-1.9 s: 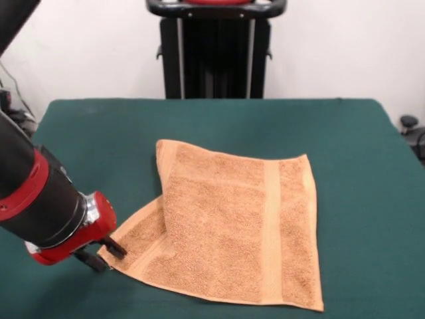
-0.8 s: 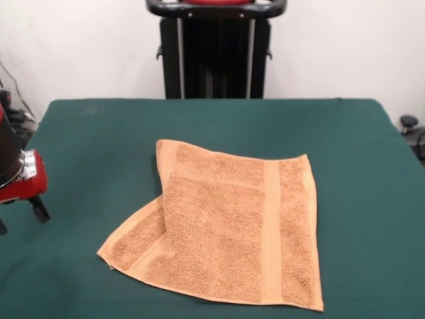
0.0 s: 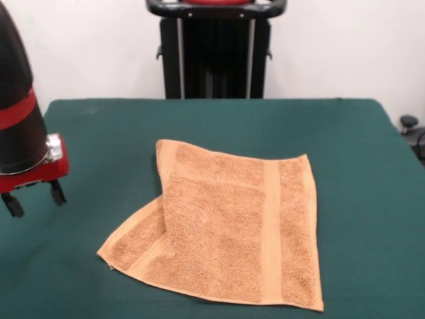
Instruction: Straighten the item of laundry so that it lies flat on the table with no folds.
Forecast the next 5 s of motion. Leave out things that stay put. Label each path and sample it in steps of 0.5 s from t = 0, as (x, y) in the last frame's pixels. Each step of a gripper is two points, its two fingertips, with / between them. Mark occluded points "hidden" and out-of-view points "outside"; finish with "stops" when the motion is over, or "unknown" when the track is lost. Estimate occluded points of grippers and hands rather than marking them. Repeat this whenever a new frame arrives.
gripper: (58, 206)/(27, 215) (78, 206)/(48, 213) (96, 211)/(67, 217) (116, 208)/(87, 213) (129, 207)/(100, 212) (112, 251)/(82, 255) (105, 267)/(75, 270) (95, 272)/(95, 272) (94, 273)/(94, 273) (93, 276)/(93, 276) (92, 276)/(92, 276)

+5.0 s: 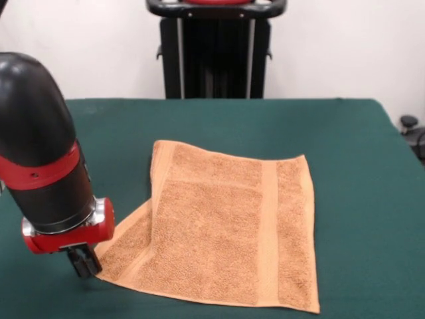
gripper: (92, 276)/(92, 276) (90, 278)/(90, 278) (95, 275)/(90, 277) (98, 271)/(86, 276) (98, 270)/(85, 275) (88, 267)/(88, 267) (85, 269)/(85, 269) (84, 267)/(84, 267) (60, 266)/(60, 266) (37, 263)/(37, 263) (37, 253)/(37, 253)

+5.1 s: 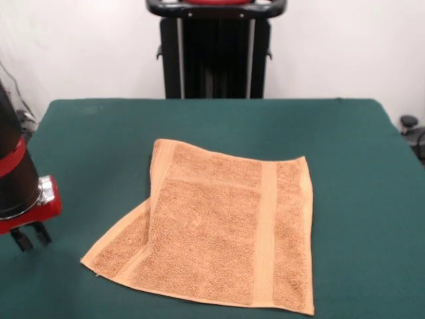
orange towel: (213, 232) (213, 232) (213, 232) (213, 232) (213, 232) (213, 233) (213, 233) (212, 234) (209, 236) (200, 239) (183, 243)
gripper: (41, 247)/(37, 248) (59, 224)/(29, 233) (89, 206)/(61, 215) (127, 206)/(101, 213) (139, 211)/(113, 216) (136, 223)/(110, 227) (136, 223)/(109, 227) (128, 227)/(128, 227) (124, 231)/(124, 231) (106, 240)/(106, 240) (72, 252)/(72, 252)

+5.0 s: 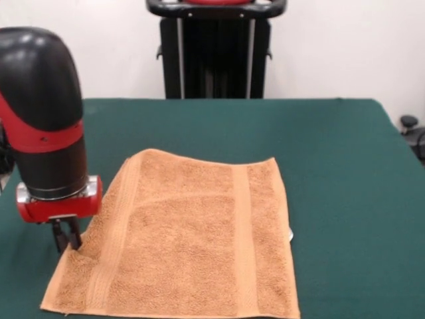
gripper: (72, 252)/(72, 252) (67, 255)/(67, 255) (67, 255)/(67, 255) (80, 254)/(51, 258) (83, 251)/(54, 255) (92, 229)/(64, 233) (109, 184)/(81, 188) (124, 143)/(94, 144) (148, 126)/(119, 127) (175, 123)/(150, 123) (192, 122)/(168, 120)

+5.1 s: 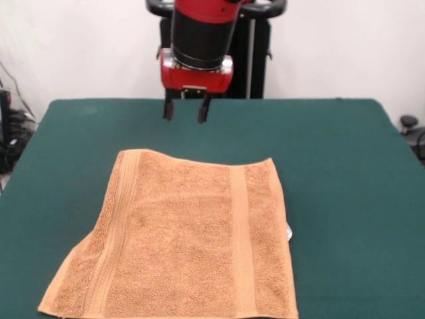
gripper: (198, 122)/(173, 120) (226, 128)/(203, 125) (236, 147)/(214, 143) (234, 165)/(213, 161) (236, 173)/(216, 168) (238, 172)/(217, 167) (237, 173)/(217, 167) (245, 153)/(224, 146) (254, 82)/(230, 73) (257, 72)/(232, 63) (248, 93)/(224, 84)

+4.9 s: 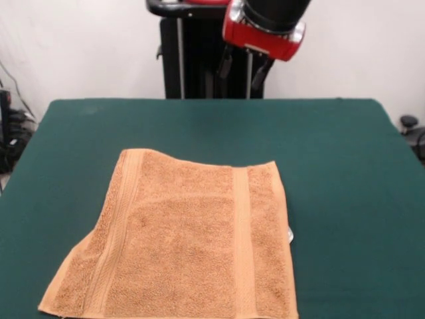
gripper: (252, 87)/(227, 78) (247, 106)/(222, 97) (247, 133)/(223, 125) (245, 149)/(222, 141) (246, 170)/(224, 163) (258, 199)/(236, 192) (258, 200)/(236, 193) (256, 202)/(234, 195) (255, 204)/(233, 198) (253, 205)/(234, 201) (253, 209)/(231, 204)

